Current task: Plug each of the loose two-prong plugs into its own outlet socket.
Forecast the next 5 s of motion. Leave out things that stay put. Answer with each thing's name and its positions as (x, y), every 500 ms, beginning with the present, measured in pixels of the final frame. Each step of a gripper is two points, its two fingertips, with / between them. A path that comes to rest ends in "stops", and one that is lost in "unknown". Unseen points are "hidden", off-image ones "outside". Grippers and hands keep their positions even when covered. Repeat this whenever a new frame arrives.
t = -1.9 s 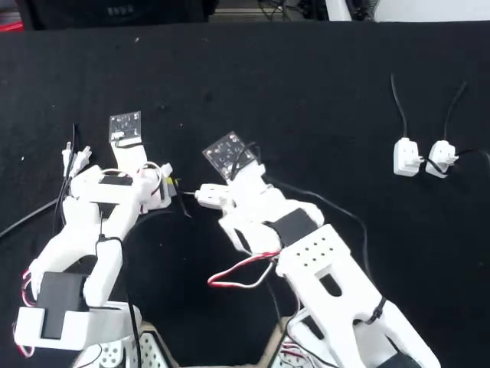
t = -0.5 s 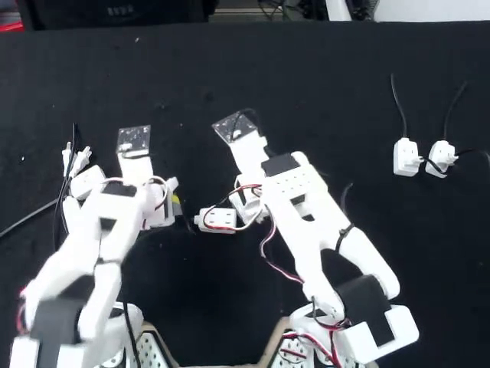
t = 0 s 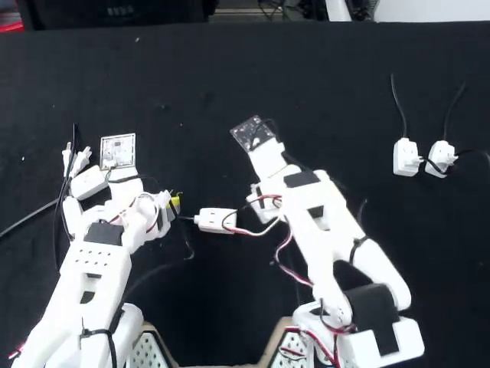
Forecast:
left gripper: (181, 195)/(147, 198) (192, 201)/(158, 202) (192, 201)/(158, 202) (192, 201)/(158, 202) (192, 199)/(158, 201) (193, 192)/(157, 195) (193, 184)/(157, 189) (191, 181)/(155, 187) (188, 181)/(152, 188) (185, 181)/(149, 188) (199, 192)/(163, 193)
right gripper: (263, 201)/(273, 196) (265, 207)/(275, 202) (261, 209)/(271, 204) (258, 211)/(268, 206) (252, 212)/(262, 208) (237, 213)/(247, 207) (223, 213)/(232, 206) (224, 210)/(233, 203) (236, 204)/(245, 198) (256, 198)/(266, 192) (256, 202)/(266, 198)

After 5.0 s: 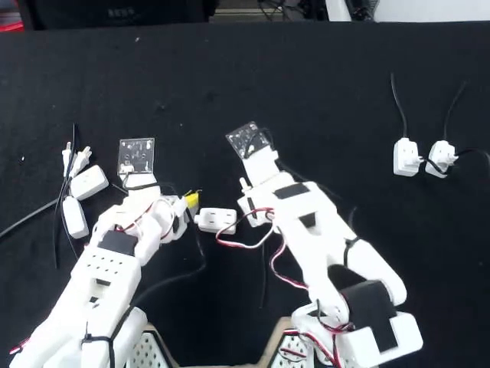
left gripper: (199, 192)/(163, 193) (199, 192)/(163, 193) (199, 192)/(163, 193) (199, 191)/(163, 193) (197, 190)/(161, 191) (199, 189)/(163, 187) (199, 188)/(163, 183) (198, 187)/(162, 185) (200, 186)/(162, 185) (188, 181)/(150, 183) (191, 186)/(155, 183)
right gripper: (256, 202)/(266, 198) (253, 199)/(263, 195) (254, 199)/(264, 194) (250, 205)/(259, 200) (227, 216)/(236, 209) (215, 212)/(224, 205) (214, 207)/(224, 200) (211, 197)/(220, 190) (209, 191)/(218, 184) (210, 202)/(219, 196) (205, 202)/(214, 196)

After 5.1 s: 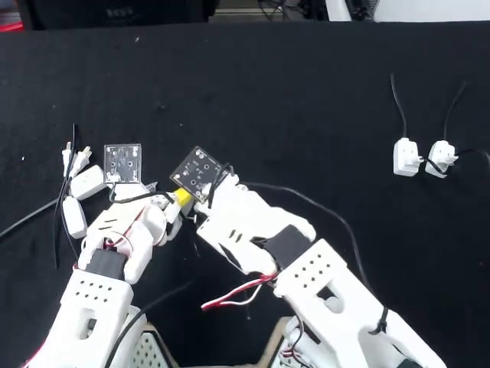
white outlet socket with black cord: (217, 220) (217, 220) (217, 220) (218, 217) (221, 212) stops
left gripper: (192, 187)/(157, 183) (187, 183)/(150, 182) (183, 197)/(151, 197) (188, 206)/(157, 206) (199, 213)/(166, 211) (202, 215)/(169, 213) (194, 210)/(161, 209) (194, 210)/(161, 209) stops
right gripper: (204, 202)/(213, 195) (210, 204)/(219, 197) (221, 212)/(230, 206) (229, 209)/(239, 203) (236, 199)/(246, 194) (237, 194)/(248, 188) (232, 195)/(243, 190) stops

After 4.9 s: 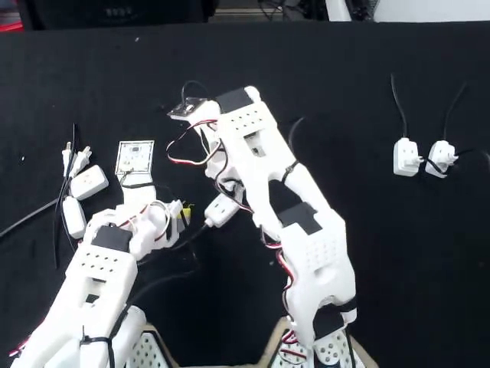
left gripper: (192, 206)/(158, 207) (192, 206)/(158, 207) (192, 206)/(158, 207) (192, 205)/(158, 206) (192, 205)/(158, 206) (192, 205)/(158, 206) (192, 205)/(158, 206) (192, 205)/(158, 206) (192, 205)/(158, 206) (193, 199)/(158, 202) (193, 187)/(157, 193)
right gripper: (231, 193)/(242, 189) (227, 195)/(238, 190) (226, 193)/(237, 187) (231, 189)/(241, 184) (245, 184)/(255, 179) (254, 195)/(264, 191) (257, 196)/(267, 192) (258, 201)/(268, 196) (258, 203)/(268, 199) (255, 200)/(265, 195) (235, 201)/(245, 195)

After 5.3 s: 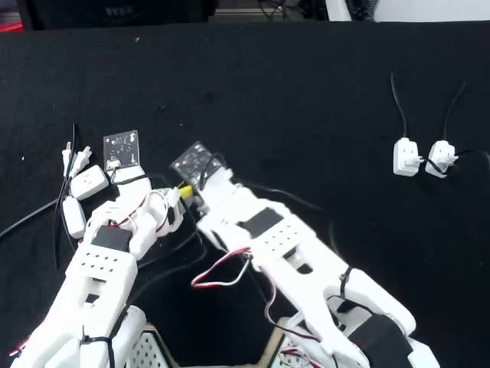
white two-prong plug with black cord: hidden hidden hidden hidden (236, 192) (235, 194) (234, 197) (230, 191) (227, 193) (225, 194) (223, 196)
left gripper: (192, 183)/(155, 190) (190, 180)/(153, 188) (193, 180)/(155, 189) (180, 194)/(145, 198) (167, 211)/(134, 211) (165, 217)/(133, 215) (165, 217)/(133, 215) (165, 217)/(133, 215) (162, 216)/(130, 215) (158, 215)/(126, 215) (155, 215)/(122, 215)
right gripper: (213, 210)/(222, 203) (209, 206)/(218, 199) (208, 198)/(217, 191) (220, 198)/(229, 192) (227, 196)/(237, 191) (229, 195)/(240, 190) (227, 198)/(238, 192) (224, 192)/(235, 187) (222, 194)/(233, 189) (220, 197)/(230, 191) (217, 199)/(227, 192)

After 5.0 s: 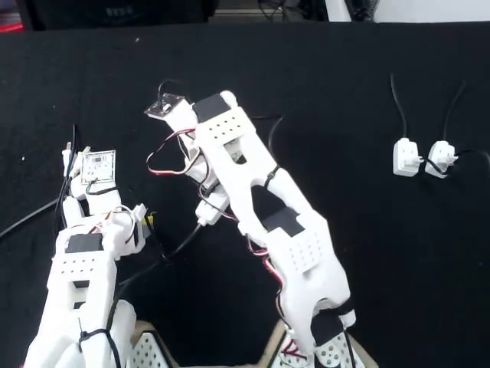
white outlet socket with black cord: (212, 206) (213, 208) (214, 209) (213, 214) (220, 218) (223, 219) (217, 220) (216, 220) (214, 220) stops
white two-prong plug with black cord: (223, 196) (227, 198) (231, 200) (236, 210) (242, 220) (245, 224) (242, 225) hidden hidden hidden hidden
right gripper: (217, 199)/(227, 192) (221, 200)/(231, 194) (224, 202)/(234, 196) (227, 209)/(237, 203) (234, 219)/(243, 212) (237, 222)/(247, 216) (229, 220)/(242, 214) (224, 224)/(240, 215) (216, 221)/(232, 211) (213, 225)/(229, 215) (218, 235)/(234, 225)

